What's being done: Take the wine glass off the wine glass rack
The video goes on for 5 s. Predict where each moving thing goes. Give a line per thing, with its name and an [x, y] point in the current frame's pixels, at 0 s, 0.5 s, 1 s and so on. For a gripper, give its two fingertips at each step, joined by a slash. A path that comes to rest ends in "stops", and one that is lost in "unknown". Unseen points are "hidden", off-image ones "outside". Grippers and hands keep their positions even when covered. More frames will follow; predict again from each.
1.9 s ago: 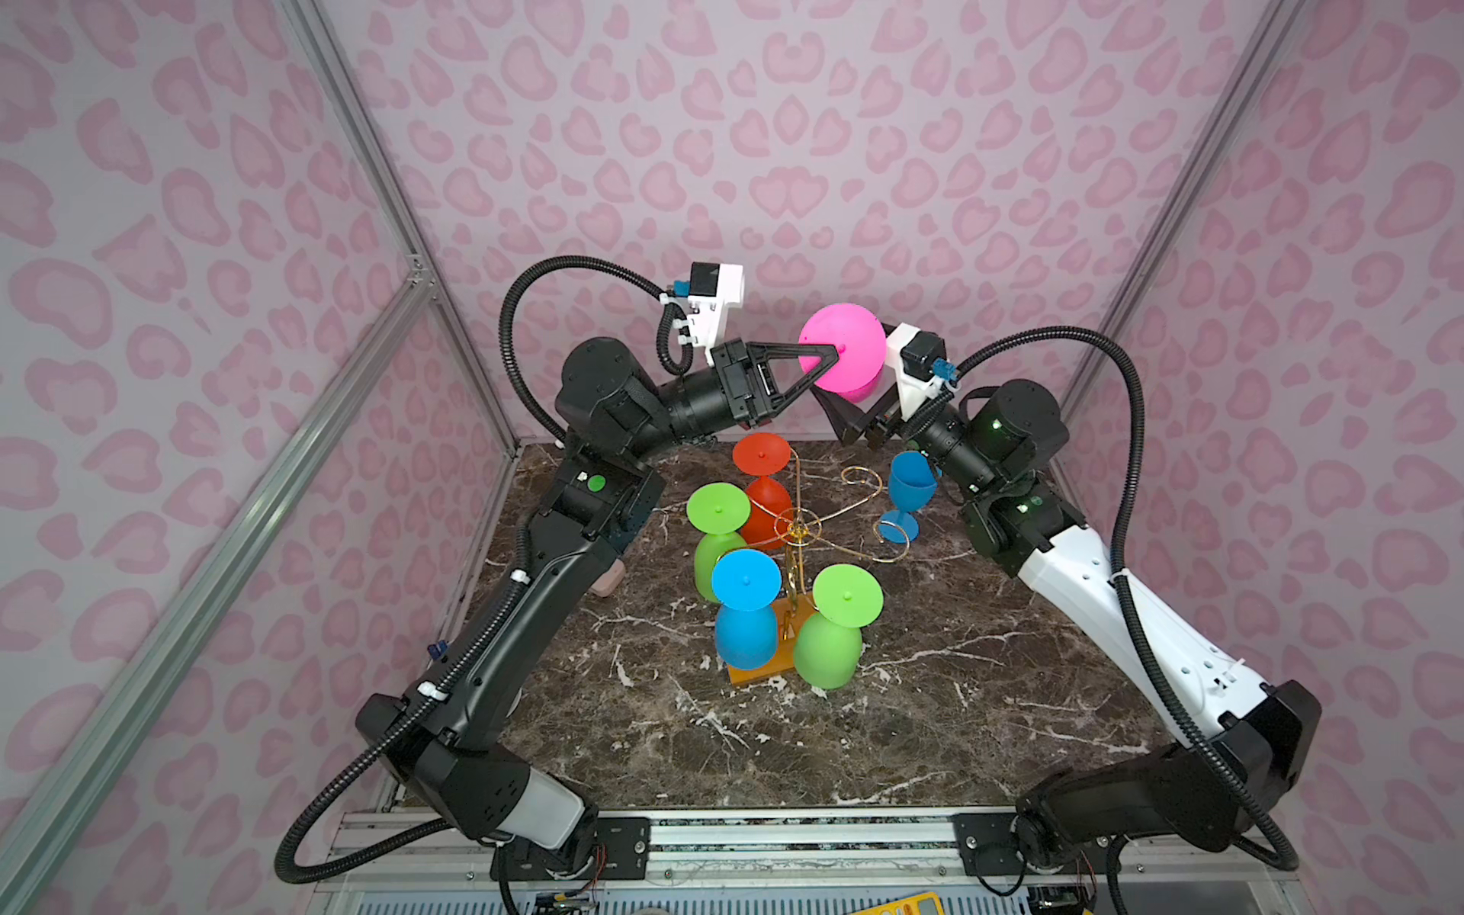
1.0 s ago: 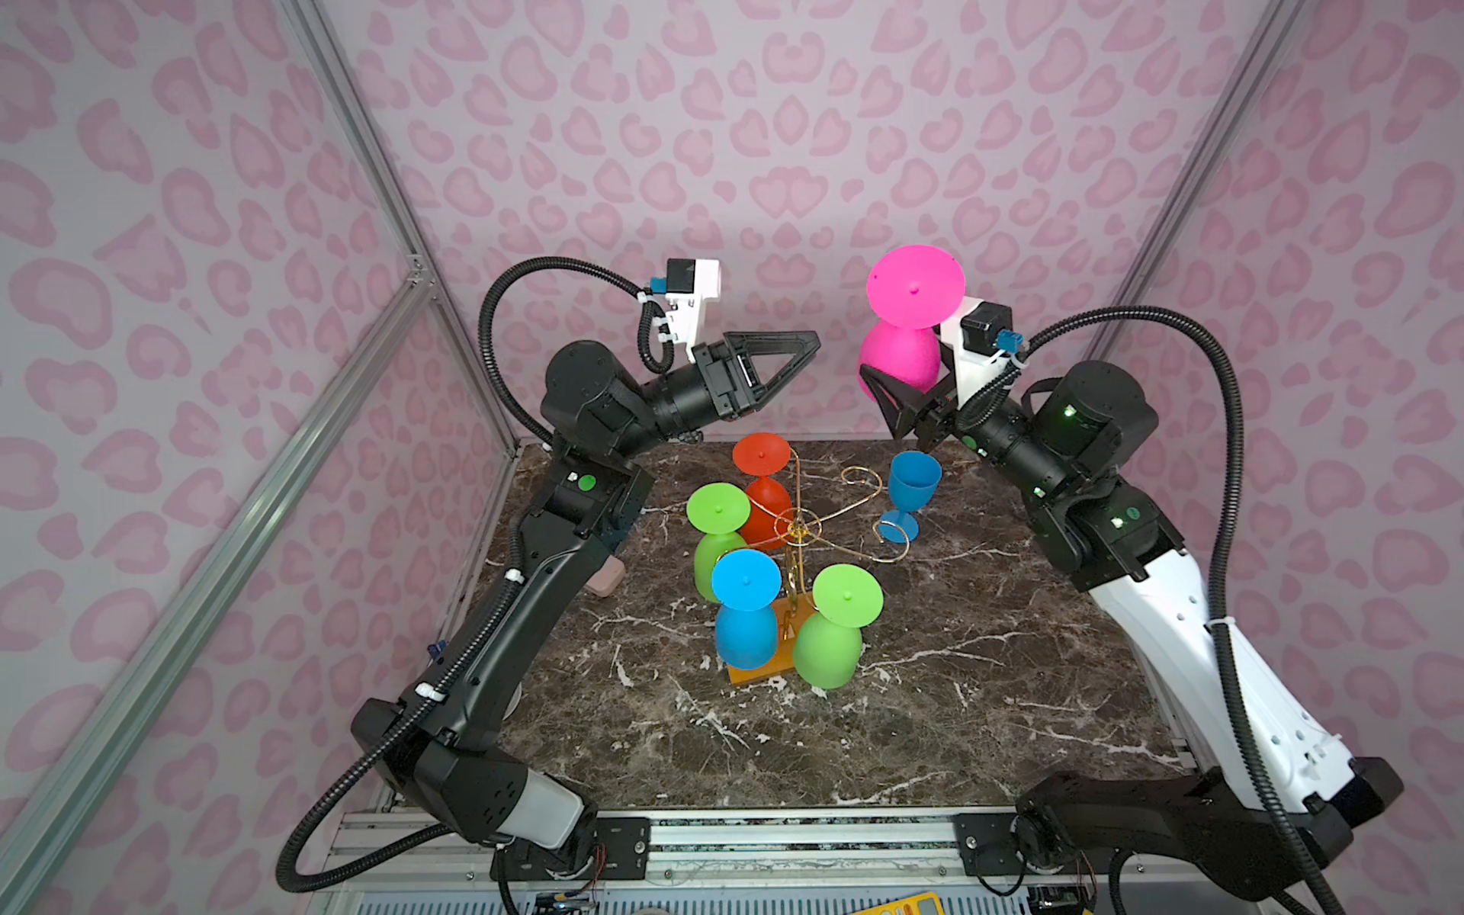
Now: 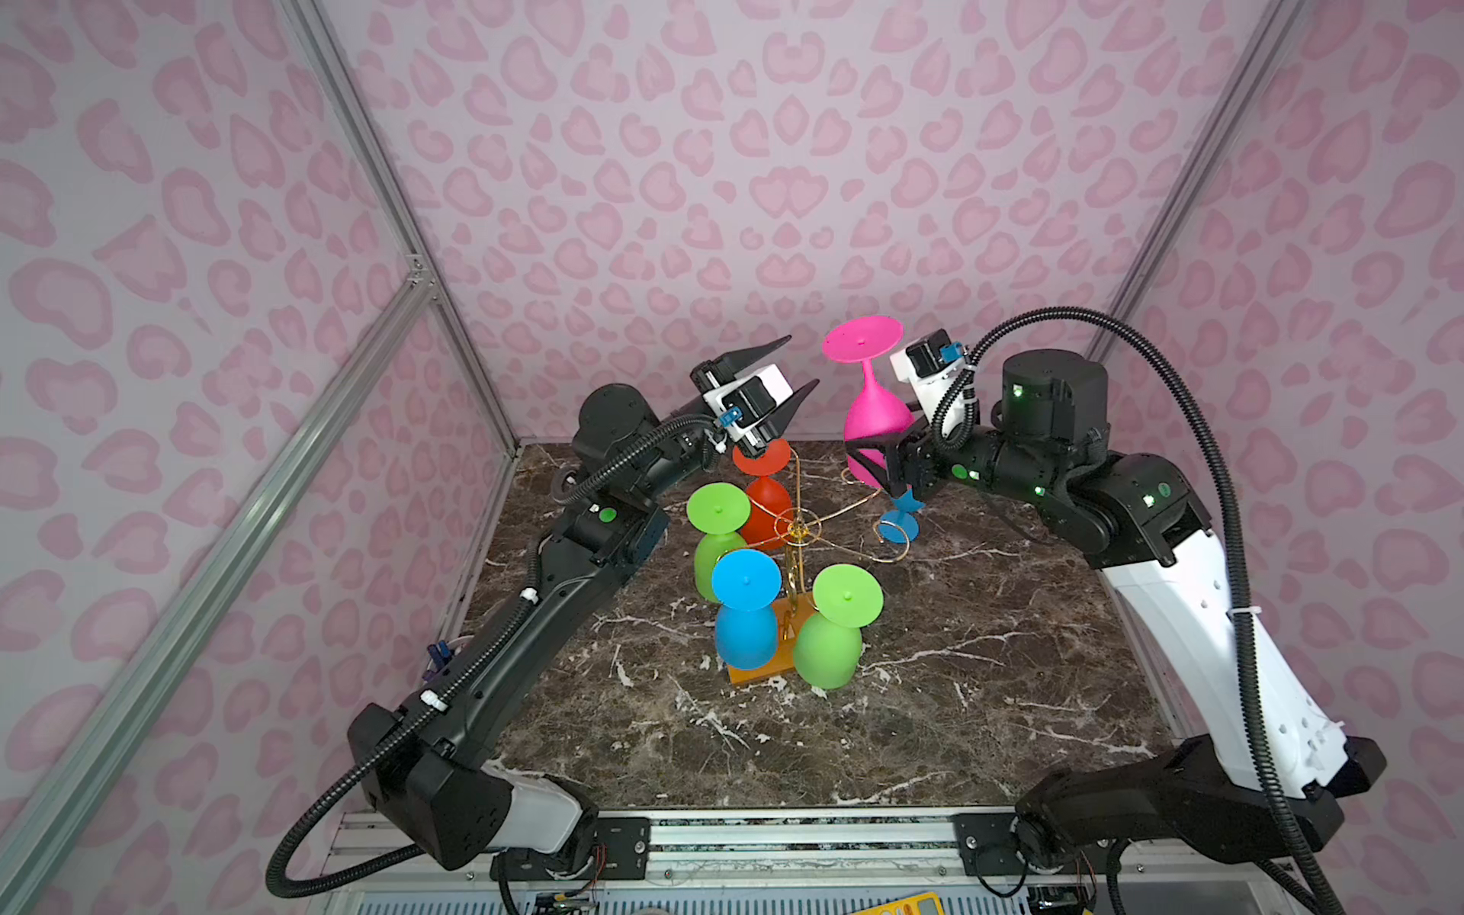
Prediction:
pink wine glass: [874, 409] [855, 425] [843, 431] [846, 399] [825, 377] [823, 377] [865, 366] [948, 370] [1012, 495] [1007, 560] [992, 520]
robot's left gripper: [790, 339]/[816, 380] [804, 348]/[824, 386] [813, 367]/[816, 374] [782, 331]/[785, 334] [738, 328]/[741, 330] [738, 332]/[740, 333] [737, 337]/[740, 339] [672, 331]/[719, 348] [572, 388]/[643, 396] [540, 424]/[606, 419] [512, 455]/[587, 439]
robot's right gripper: [849, 445]/[888, 416] [829, 462]/[866, 432] [817, 471]/[852, 441] [850, 452]/[899, 414] [930, 417]/[958, 400] [876, 396]/[895, 384] [862, 371]/[864, 370] [992, 366]/[994, 366] [1064, 505]/[1066, 505] [1044, 575]/[1047, 575] [1024, 509]/[1026, 509]

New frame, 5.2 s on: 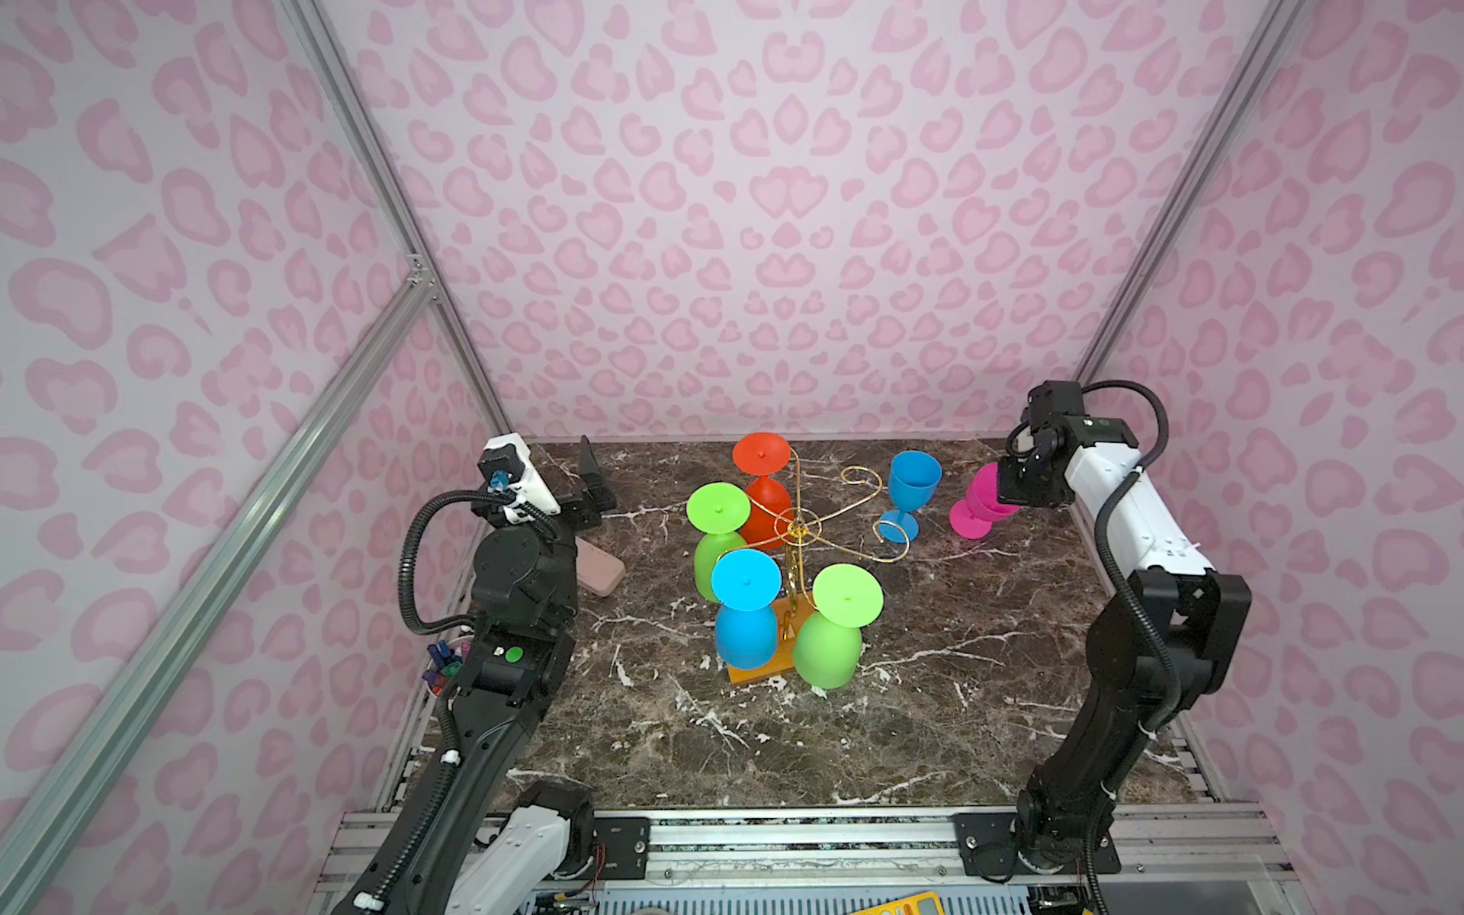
robot's right gripper: [1017, 497]/[1019, 497] [998, 488]/[1000, 488] [987, 483]/[1004, 483] [1007, 441]/[1033, 445] [987, 466]/[1007, 472] [909, 580]/[922, 581] [884, 586]/[891, 590] [881, 578]/[887, 583] [868, 590]/[873, 593] [865, 591]/[867, 593] [865, 582]/[866, 583]

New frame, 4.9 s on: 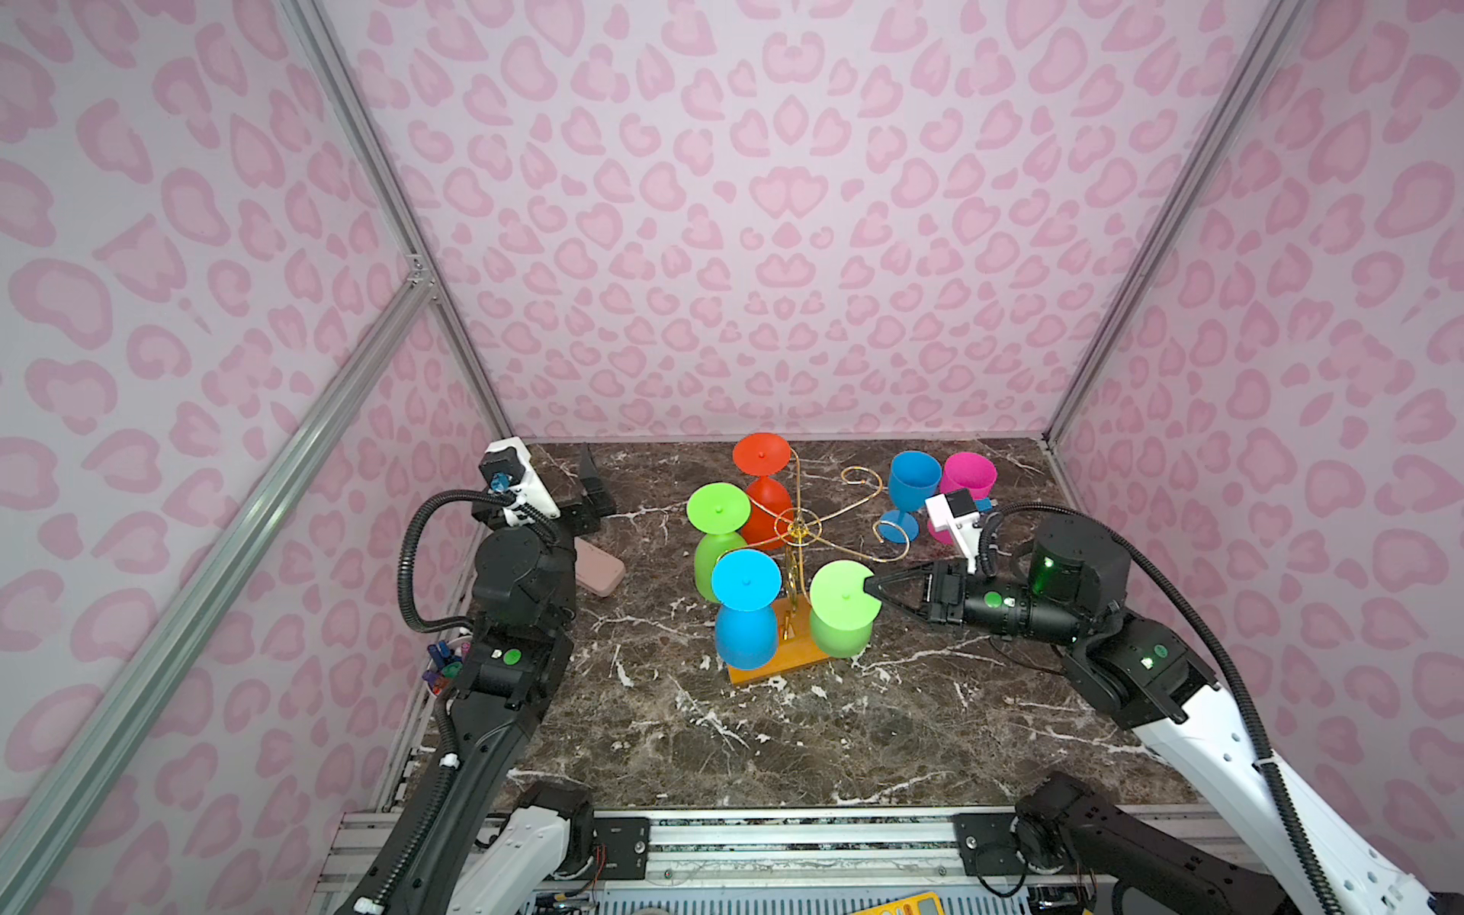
green wine glass: [842, 611] [836, 602] [833, 602] [820, 608] [820, 587] [854, 585] [919, 560] [991, 528] [956, 418] [887, 343] [834, 354]
robot's left gripper: [510, 463]/[585, 446] [510, 463]/[585, 446] [511, 463]/[586, 446] [511, 463]/[585, 446] [510, 463]/[585, 446] [508, 464]/[583, 446] [508, 464]/[582, 446] [498, 462]/[571, 441] [580, 371]/[636, 376] [712, 368]/[728, 378] [763, 379]/[771, 388]
robot's right gripper: [865, 584]/[866, 584] [866, 570]/[867, 570] [858, 572]/[859, 573] [840, 586]/[840, 587] [837, 559]/[837, 560] [875, 557]/[875, 558] [947, 566]/[947, 567] [1018, 506]/[1018, 507] [1037, 383]/[1038, 384] [911, 346]/[912, 345] [844, 358]/[844, 357]

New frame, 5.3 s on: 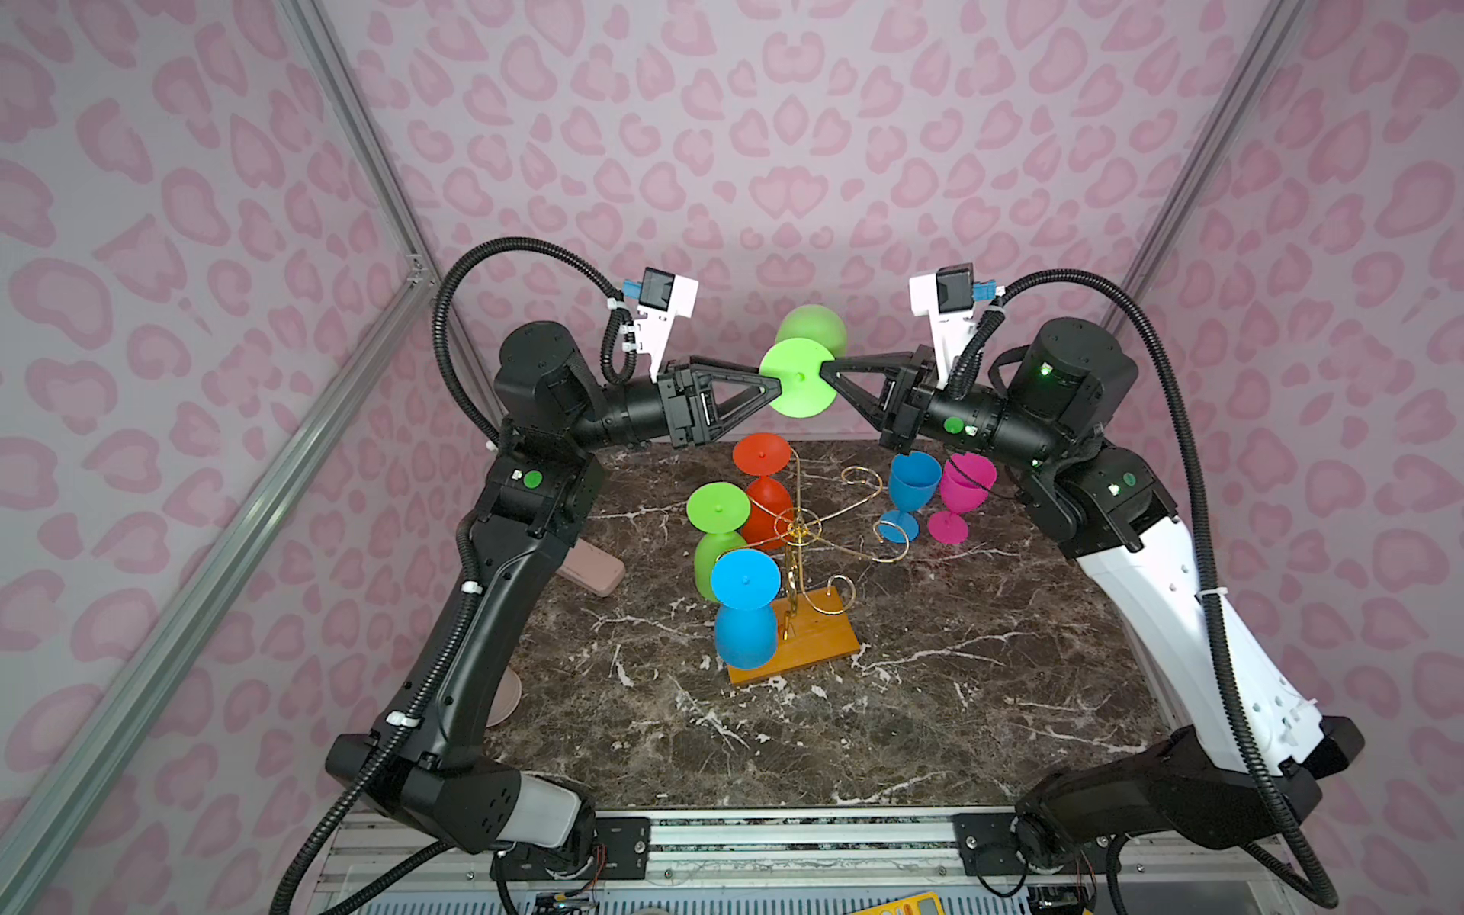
green wine glass: [805, 359] [788, 355] [783, 346] [777, 331] [780, 323] [782, 327] [812, 317] [869, 316] [890, 353] [847, 398] [826, 413]
robot's left gripper: [772, 377]/[779, 386] [783, 383]/[785, 386] [782, 367]/[782, 368] [777, 343]/[777, 343] [777, 330]/[777, 329] [777, 331]/[777, 330] [777, 330]/[775, 324] [760, 332]/[763, 326] [731, 320]/[763, 352] [766, 339]/[788, 378] [776, 350]/[790, 378]
robot's right gripper: [823, 368]/[824, 367] [809, 363]/[810, 362] [829, 386]/[851, 362] [823, 434]/[879, 378] [773, 379]/[832, 316] [756, 357]/[816, 299] [765, 351]/[817, 302] [851, 353]/[904, 315] [870, 402]/[918, 367] [828, 439]/[868, 403] [811, 453]/[848, 417]

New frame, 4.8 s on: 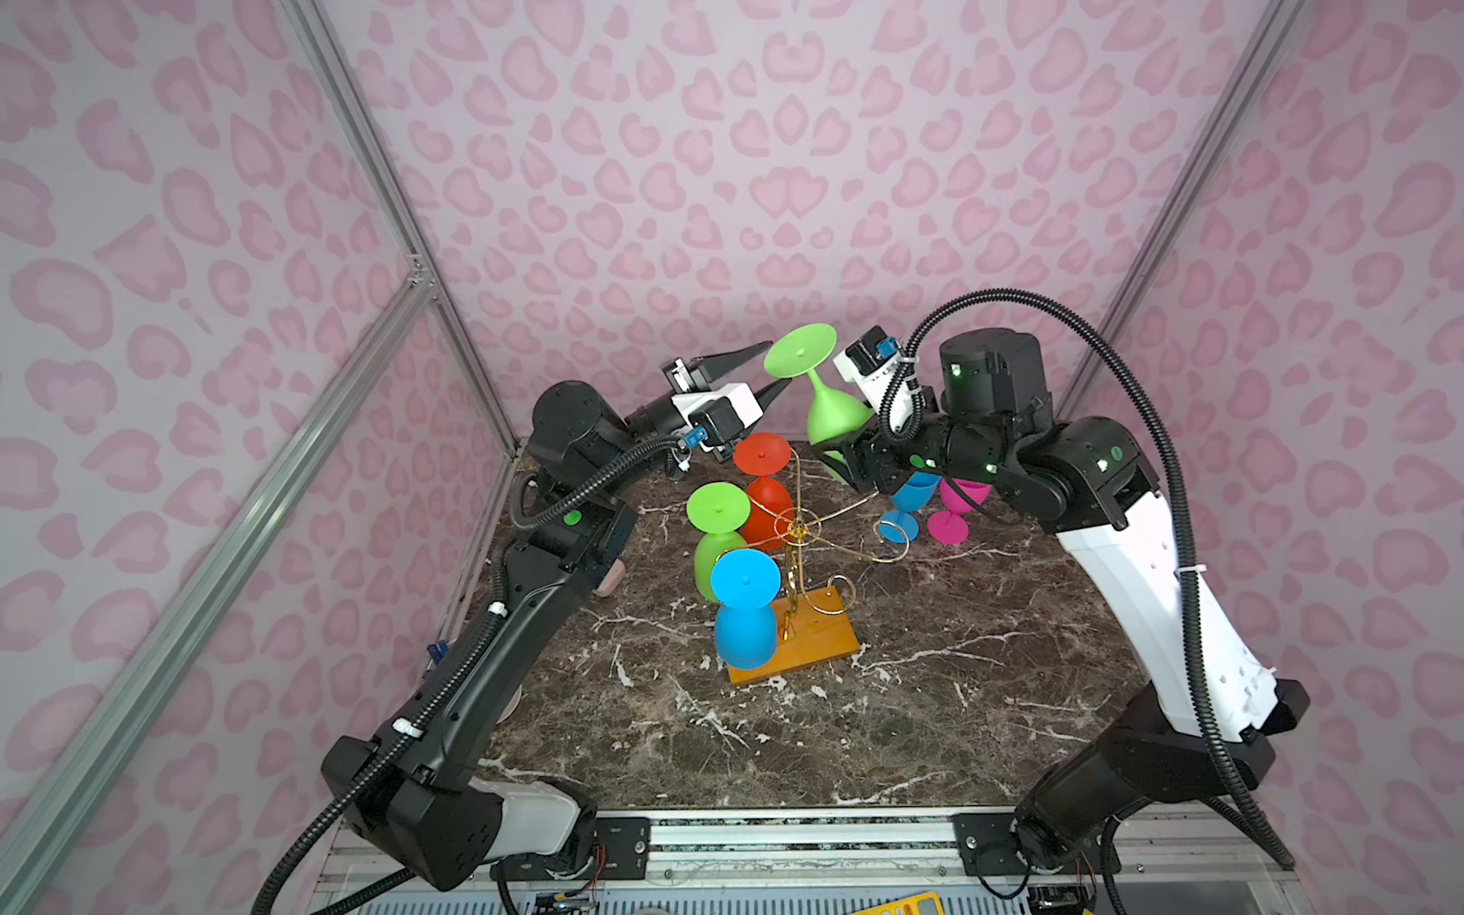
green wine glass: [830, 409] [822, 416] [827, 417] [814, 385] [809, 369] [812, 370] [821, 365] [918, 351] [1017, 447] [984, 566] [1005, 571]
robot's left gripper: [772, 344]/[789, 378] [779, 356]/[788, 372] [778, 359]/[780, 363] [726, 324]/[729, 327] [722, 326]/[724, 328] [723, 330]/[726, 333] [725, 332]/[728, 334] [677, 316]/[730, 346] [573, 360]/[651, 368] [530, 426]/[604, 418] [526, 450]/[599, 441]
robot's right gripper: [816, 449]/[854, 414] [805, 457]/[841, 422] [810, 461]/[853, 421] [913, 438]/[961, 400] [907, 408]/[933, 388] [871, 364]/[886, 353] [863, 359]/[865, 357] [970, 354]/[972, 354] [1062, 456]/[1064, 456] [1021, 577]/[1023, 577] [1052, 578]/[1054, 579]

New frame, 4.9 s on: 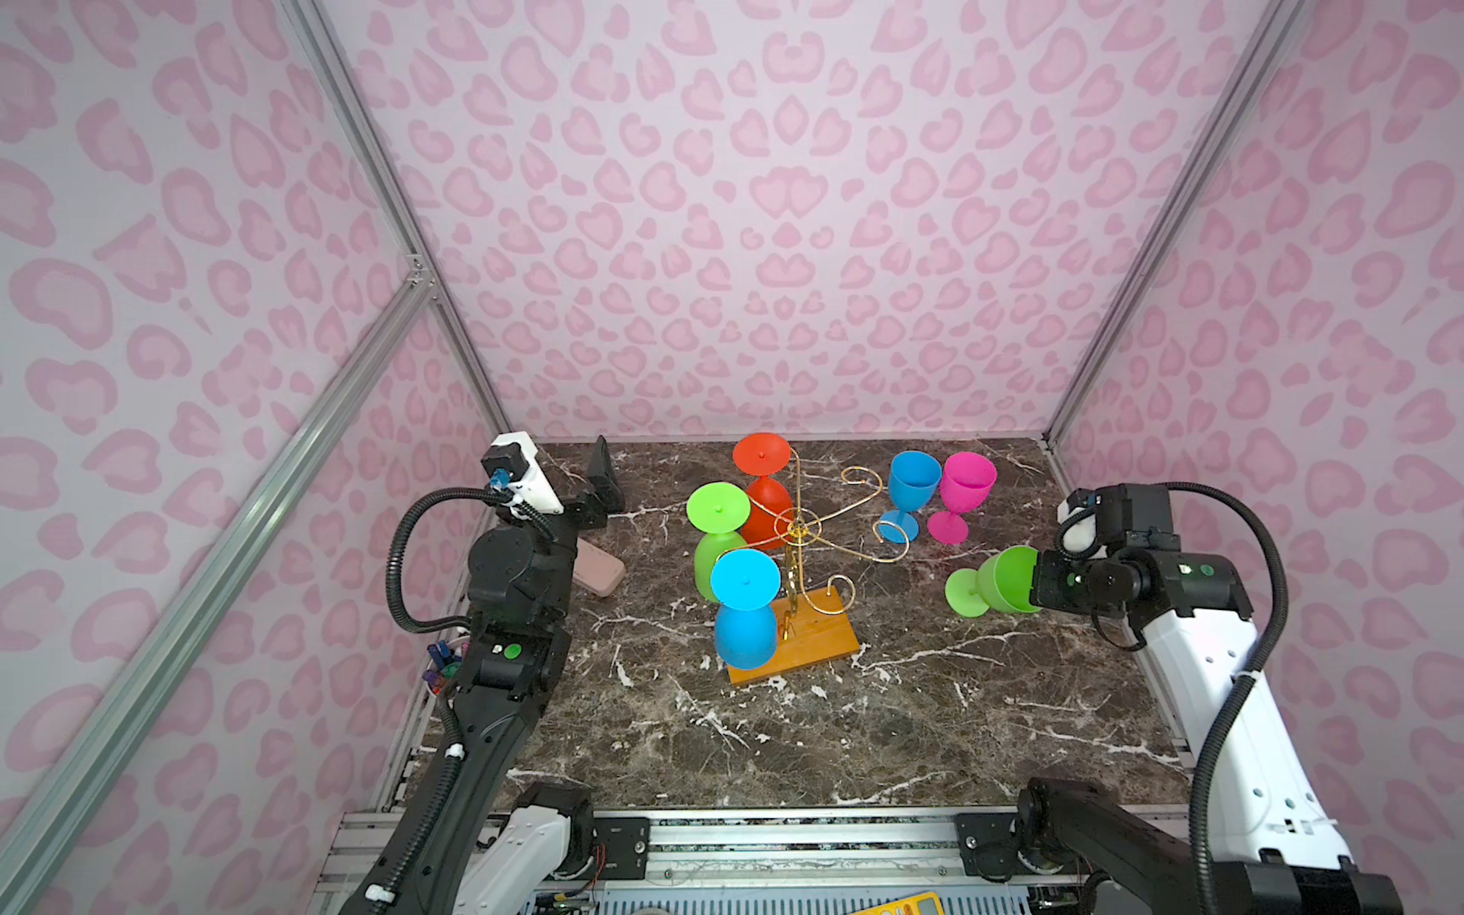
green wine glass: [1000, 581] [1018, 542] [1037, 504] [1018, 494] stops
robot's left gripper: [528, 449]/[601, 439] [525, 452]/[598, 443] [522, 453]/[597, 443] [526, 455]/[600, 446] [526, 455]/[599, 447] [525, 456]/[599, 447] [524, 456]/[597, 446] [537, 476]/[600, 466] [630, 559]/[658, 551] [671, 595]/[686, 582] [699, 604]/[712, 592]
robot's right gripper: [1040, 585]/[1043, 585] [1086, 546]/[1089, 546] [1072, 506]/[1074, 506] [1050, 492]/[1052, 492] [1050, 493]/[1052, 494] [1044, 478]/[1060, 481] [1043, 476]/[1063, 484] [1022, 459]/[1057, 470] [988, 430]/[1038, 436] [953, 433]/[1003, 432] [940, 436]/[991, 433]

